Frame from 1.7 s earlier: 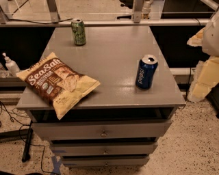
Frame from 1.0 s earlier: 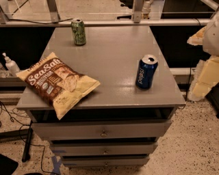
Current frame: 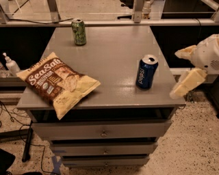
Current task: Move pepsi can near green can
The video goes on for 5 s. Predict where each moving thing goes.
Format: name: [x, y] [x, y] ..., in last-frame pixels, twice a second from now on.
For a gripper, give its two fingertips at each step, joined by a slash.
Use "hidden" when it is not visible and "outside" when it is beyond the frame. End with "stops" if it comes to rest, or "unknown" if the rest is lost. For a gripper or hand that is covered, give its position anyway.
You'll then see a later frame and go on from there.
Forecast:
blue pepsi can: [146, 72] [146, 72] [146, 72] [146, 72] [146, 71] [147, 70] [148, 60] [146, 48] [140, 43] [124, 30] [112, 26]
robot gripper with yellow fingers: [172, 96]/[176, 54] [162, 91]/[169, 56] [153, 86]/[162, 57] [146, 82]/[155, 59] [142, 77]/[151, 63] [143, 75]/[151, 63] [144, 65]/[152, 53] [142, 54]/[150, 42] [135, 49]/[143, 36] [119, 35]/[128, 24] [108, 31]/[116, 20]

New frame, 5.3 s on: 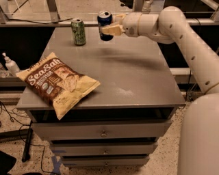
blue pepsi can: [105, 26] [97, 27] [89, 28] [88, 31] [87, 33] [86, 35] [86, 36] stops
robot gripper with yellow fingers: [102, 30]/[109, 20] [93, 31]/[101, 21] [85, 31]/[93, 22] [84, 34]/[92, 25] [82, 37]/[90, 28] [82, 38]/[90, 29] [82, 39]/[90, 30] [81, 41]/[91, 29] [81, 47]/[96, 26] [91, 43]/[106, 23] [109, 35]/[124, 13]

